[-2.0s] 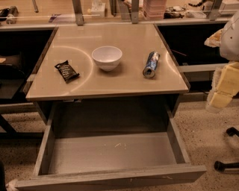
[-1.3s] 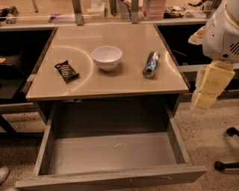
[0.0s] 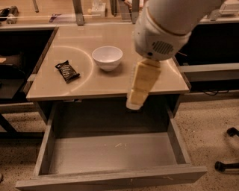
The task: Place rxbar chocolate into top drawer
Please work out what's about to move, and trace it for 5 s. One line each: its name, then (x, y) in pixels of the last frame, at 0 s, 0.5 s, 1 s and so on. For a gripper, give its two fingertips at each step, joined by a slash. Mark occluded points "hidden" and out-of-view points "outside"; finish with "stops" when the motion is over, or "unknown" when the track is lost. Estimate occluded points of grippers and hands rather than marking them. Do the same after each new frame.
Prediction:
robot gripper: (133, 107)/(135, 36) (122, 103)/(124, 34) (111, 98)/(114, 33) (96, 101)/(104, 39) (88, 100)/(97, 41) (79, 93)/(88, 39) (75, 85)/(81, 37) (70, 82)/(77, 35) (58, 74)/(67, 32) (57, 74)/(67, 33) (57, 75)/(68, 37)

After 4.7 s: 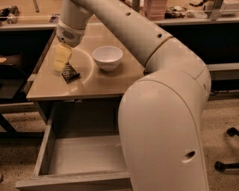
robot gripper: (57, 74)/(66, 34) (58, 76)/(69, 39) (58, 79)/(70, 44) (59, 81)/(72, 48) (59, 83)/(72, 51) (61, 84)/(72, 55) (64, 81)/(71, 62) (66, 77)/(69, 68) stops

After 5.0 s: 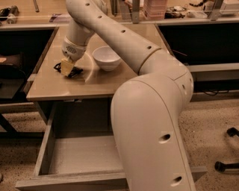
black chocolate rxbar: (68, 69) (72, 76) (76, 82) (78, 89) (83, 100) (87, 112) (92, 123) (93, 129) (97, 136) (99, 140) (100, 141)
robot gripper: (66, 75)/(69, 68) (70, 82)/(73, 75) (75, 88)/(77, 81) (77, 95)/(80, 88) (80, 107)/(84, 99) (84, 119)/(88, 111) (88, 131)/(92, 123) (89, 136)/(93, 128) (93, 142)/(97, 135) (96, 145)/(99, 139) (97, 147)/(100, 140)

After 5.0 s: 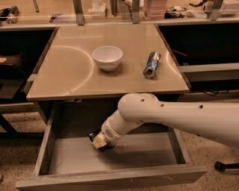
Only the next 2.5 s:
black chocolate rxbar: (100, 141) (101, 141) (102, 142) (103, 143) (101, 146) (100, 147)
robot gripper: (97, 147)/(100, 140) (98, 147)/(101, 141) (98, 148)/(102, 141) (97, 149)/(103, 140) (91, 153)/(105, 135) (88, 156)/(106, 132)

